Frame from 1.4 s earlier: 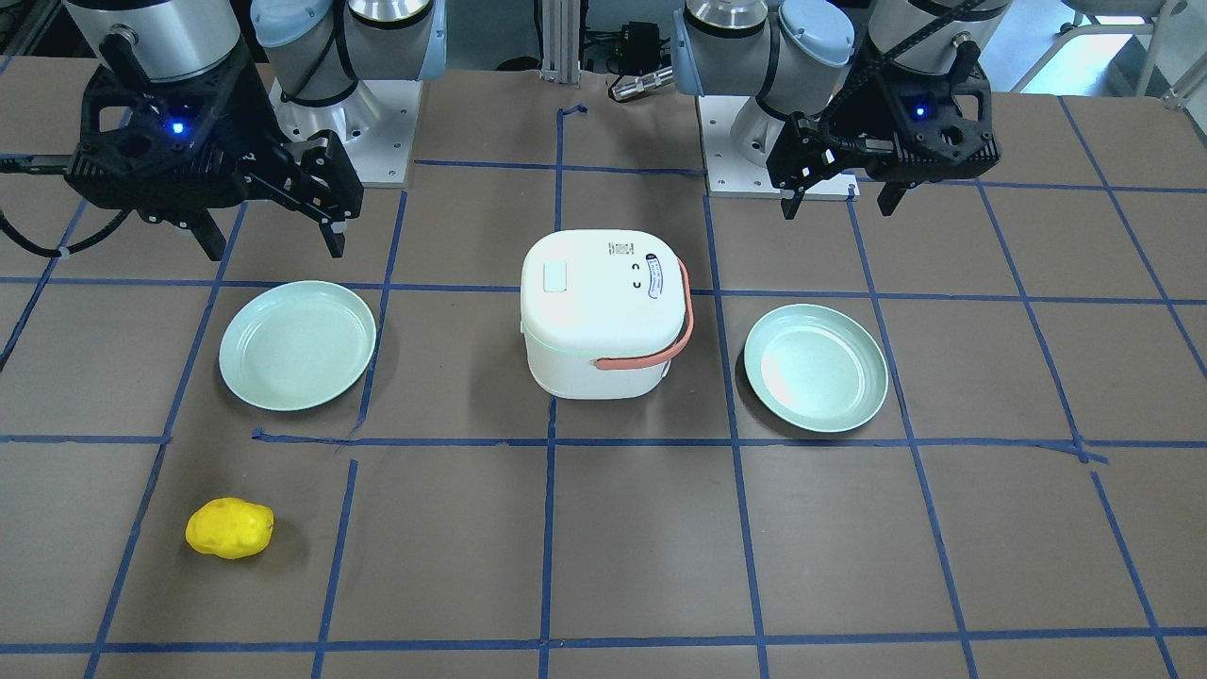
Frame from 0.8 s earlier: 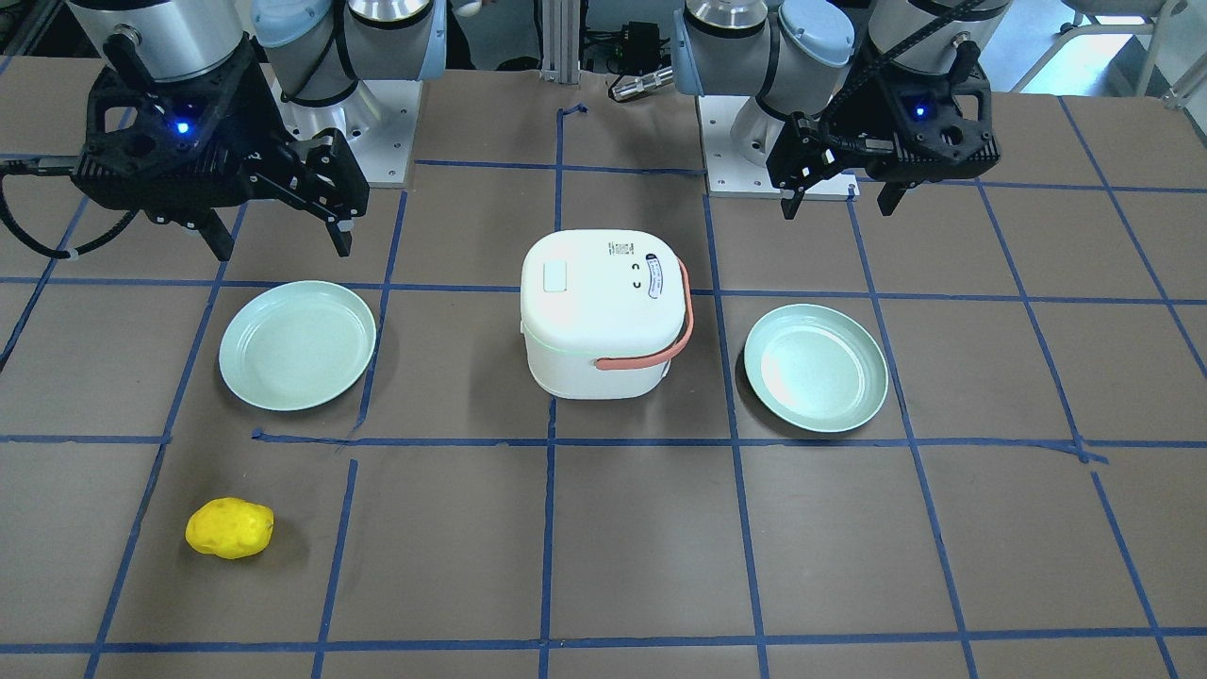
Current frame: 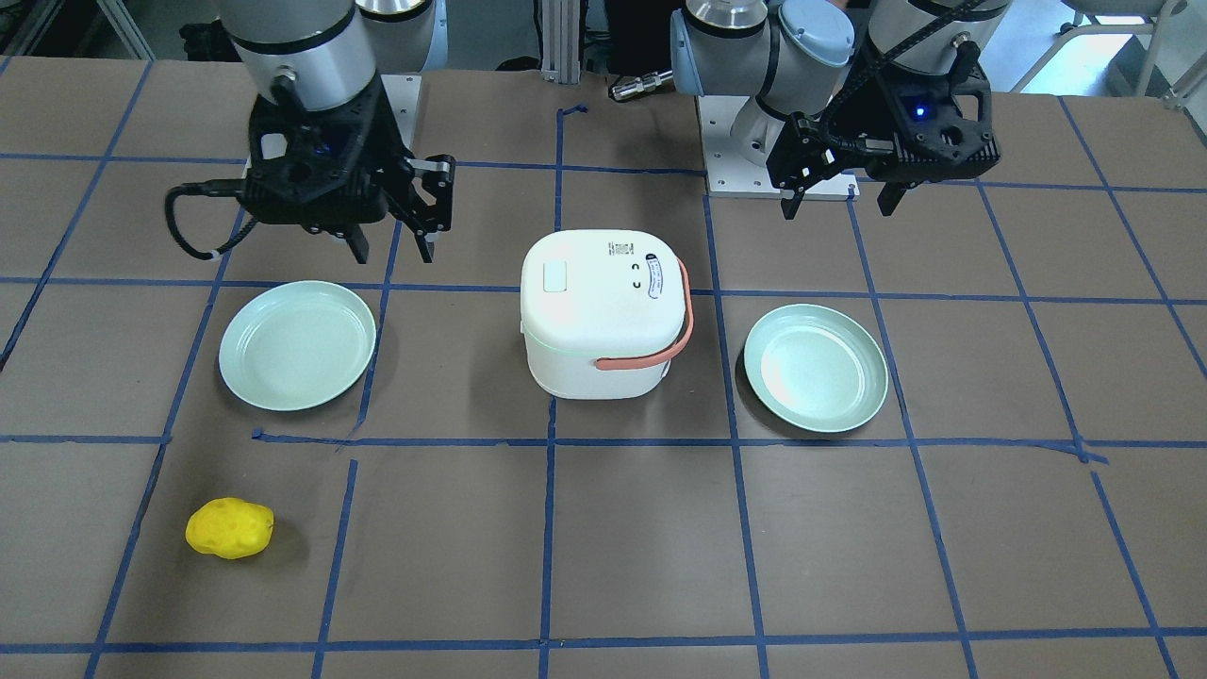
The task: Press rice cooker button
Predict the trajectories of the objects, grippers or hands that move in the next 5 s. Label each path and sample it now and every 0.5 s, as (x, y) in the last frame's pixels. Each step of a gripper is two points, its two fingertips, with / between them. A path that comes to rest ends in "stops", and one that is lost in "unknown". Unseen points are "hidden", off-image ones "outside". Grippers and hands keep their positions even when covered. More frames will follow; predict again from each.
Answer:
white rice cooker lid: (603, 289) (603, 289) (603, 289) (603, 289) (603, 289) (603, 289) (604, 288) (609, 282) (613, 276) (634, 263) (666, 247)
robot's right gripper: (428, 256)/(365, 257) (501, 271)/(488, 272) (531, 274)/(530, 274) (547, 276)/(547, 276) (549, 281)/(548, 281) (549, 281)/(548, 281) (549, 281)/(548, 281) (549, 281)/(548, 281) (556, 283)/(527, 282) (512, 269)/(427, 262) (381, 251)/(276, 247)

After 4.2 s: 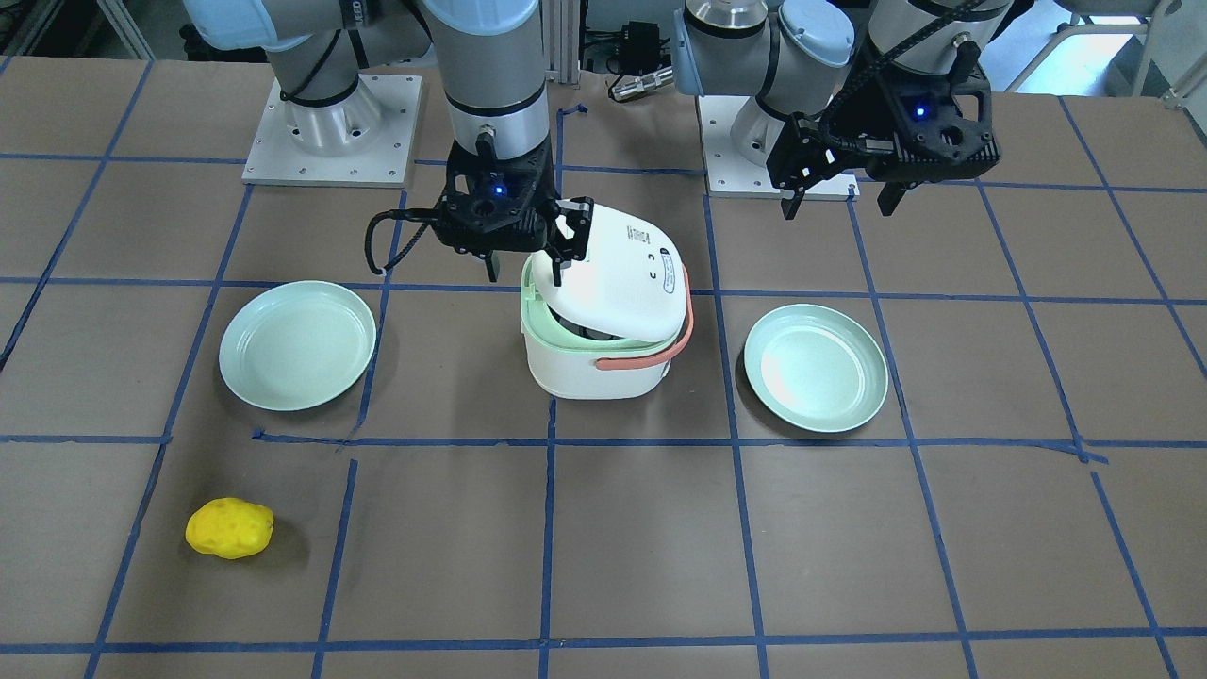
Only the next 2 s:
white rice cooker lid: (615, 274) (647, 257) (679, 240) stops
robot's right gripper: (550, 283)/(499, 278) (464, 258)/(368, 252) (342, 246)/(232, 245) (313, 240)/(201, 241) (310, 237)/(198, 237)

